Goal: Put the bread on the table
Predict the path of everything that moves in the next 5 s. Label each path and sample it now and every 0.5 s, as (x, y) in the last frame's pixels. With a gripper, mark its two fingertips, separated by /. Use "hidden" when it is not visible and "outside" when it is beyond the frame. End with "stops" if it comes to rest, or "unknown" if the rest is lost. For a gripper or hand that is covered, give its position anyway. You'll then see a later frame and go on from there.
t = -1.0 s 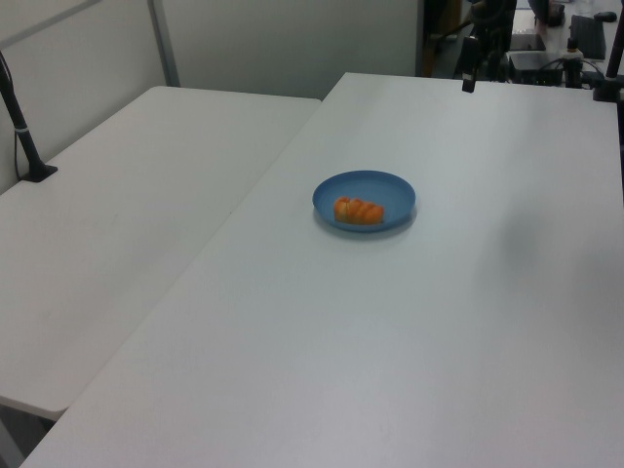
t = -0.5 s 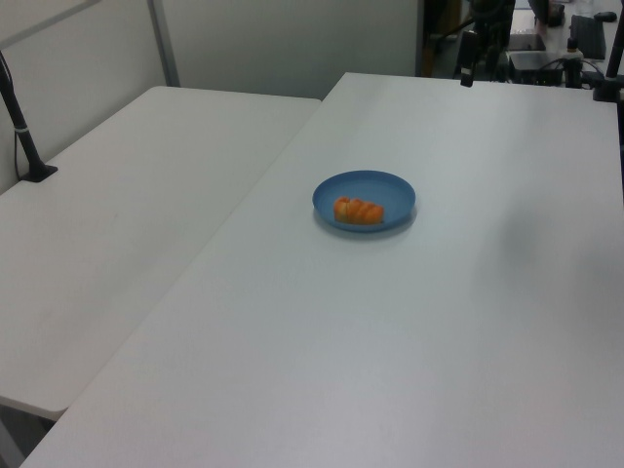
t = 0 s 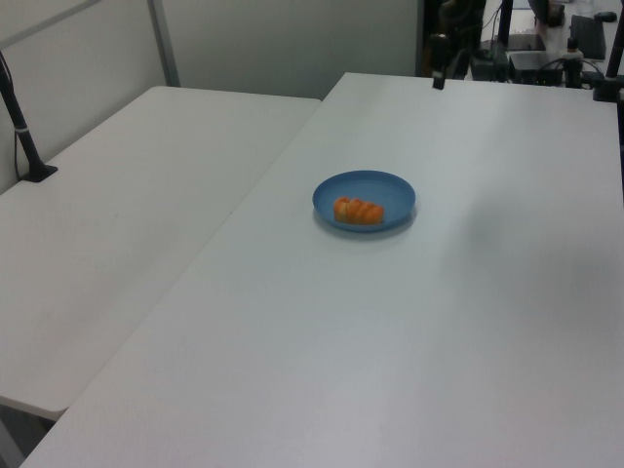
golden bread roll: (359, 212) (359, 212) (359, 212) (359, 212) (355, 202) (365, 143) (389, 108) (408, 146) (442, 233) (441, 324) (441, 361)
gripper: (461, 74)/(439, 88) (412, 134)/(391, 150) (372, 190)/(350, 207) (365, 202)/(350, 215) (358, 204)/(354, 208) (356, 140)/(354, 142) (393, 88)/(390, 90) (404, 140)/(403, 142) (440, 229)/(439, 232) (438, 317)/(437, 321) (438, 359)/(436, 365)

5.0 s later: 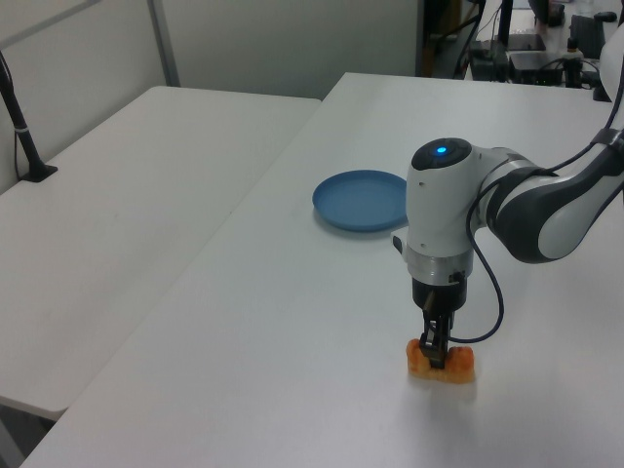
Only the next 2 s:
golden bread roll: (441, 362) (434, 372) stops
gripper: (438, 359)/(436, 366) (443, 347)/(431, 376) (443, 321)/(425, 358) (441, 182)/(420, 210) (468, 82)/(449, 101)

